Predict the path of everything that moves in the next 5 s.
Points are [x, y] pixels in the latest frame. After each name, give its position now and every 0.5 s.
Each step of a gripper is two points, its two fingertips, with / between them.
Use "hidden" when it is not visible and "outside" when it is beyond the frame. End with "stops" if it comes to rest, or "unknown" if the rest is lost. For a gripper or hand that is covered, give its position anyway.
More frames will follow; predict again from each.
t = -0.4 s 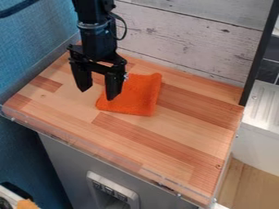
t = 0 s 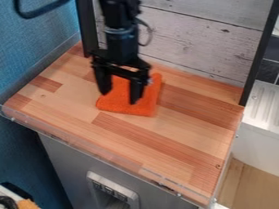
black robot gripper: [105, 94]/[133, 103] [142, 98]/[172, 108] [178, 101]/[211, 112] [199, 104]/[228, 113] [211, 113]/[218, 116] [212, 119]/[216, 121] [211, 122]/[215, 123] [205, 126]/[209, 127] [193, 126]/[197, 127] [171, 121]/[174, 122] [149, 118]/[152, 119]

